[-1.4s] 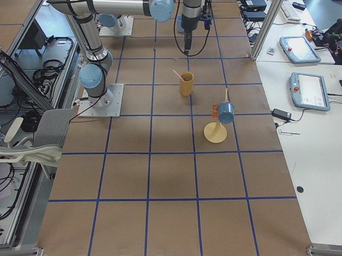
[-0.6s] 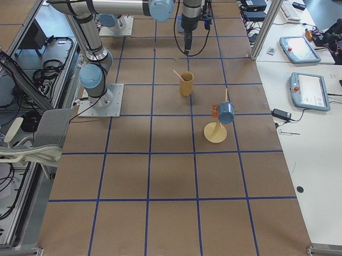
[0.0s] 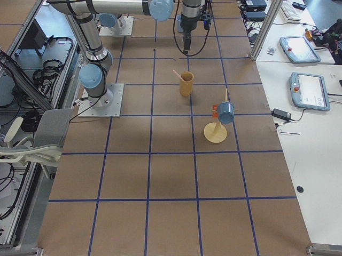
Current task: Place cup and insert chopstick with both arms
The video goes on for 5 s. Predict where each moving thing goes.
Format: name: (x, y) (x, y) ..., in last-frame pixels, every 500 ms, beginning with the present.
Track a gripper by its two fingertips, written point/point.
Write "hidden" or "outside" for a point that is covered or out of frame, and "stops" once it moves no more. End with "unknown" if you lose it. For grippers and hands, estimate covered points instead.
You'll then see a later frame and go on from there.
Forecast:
robot's left gripper: outside outside outside outside/(182, 2) (181, 2)/(181, 8) (182, 7)/(182, 13) (181, 12)/(181, 18) (181, 17)/(181, 20) (181, 18)/(181, 19) (180, 23)/(180, 23) (172, 36)/(173, 37)
robot's right gripper: (185, 42)/(185, 53) (185, 42)/(185, 53) (185, 42)/(185, 53) (187, 45)/(188, 56) (185, 57)/(188, 68) (177, 64)/(178, 75) (173, 67)/(174, 76) (175, 68)/(176, 76) (175, 70)/(176, 76) (176, 72)/(176, 73) (177, 71)/(177, 71)

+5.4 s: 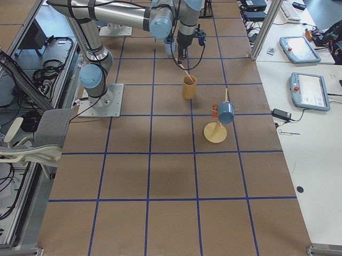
pink chopstick: (188, 74) (187, 65) (185, 58) (184, 54) (180, 49) (176, 41) (171, 34) (169, 32) (167, 31) (165, 34) (162, 37)
robot's left gripper: (169, 40)/(169, 41) (168, 42)/(168, 43) (168, 43)/(168, 44) (168, 43)/(168, 45) (176, 24)/(177, 31) outside/(182, 7) outside/(181, 0) stops
robot's right gripper: (179, 62)/(180, 63) (180, 53)/(180, 54) (177, 45)/(177, 46) (176, 42)/(176, 43) (175, 38)/(175, 39) (169, 29)/(169, 30) (163, 20)/(163, 21) (162, 21)/(161, 22) (160, 19)/(160, 20) (157, 19)/(156, 20) (156, 22)/(156, 22)

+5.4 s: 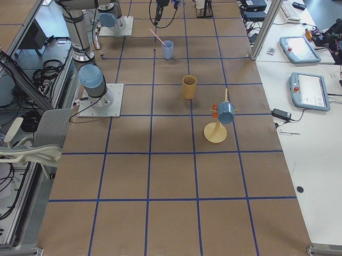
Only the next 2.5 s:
robot's right gripper: (156, 21)/(156, 24) (160, 19)/(159, 25) (172, 24)/(171, 32) (181, 37)/(180, 47) (183, 41)/(181, 51) (182, 37)/(180, 48)

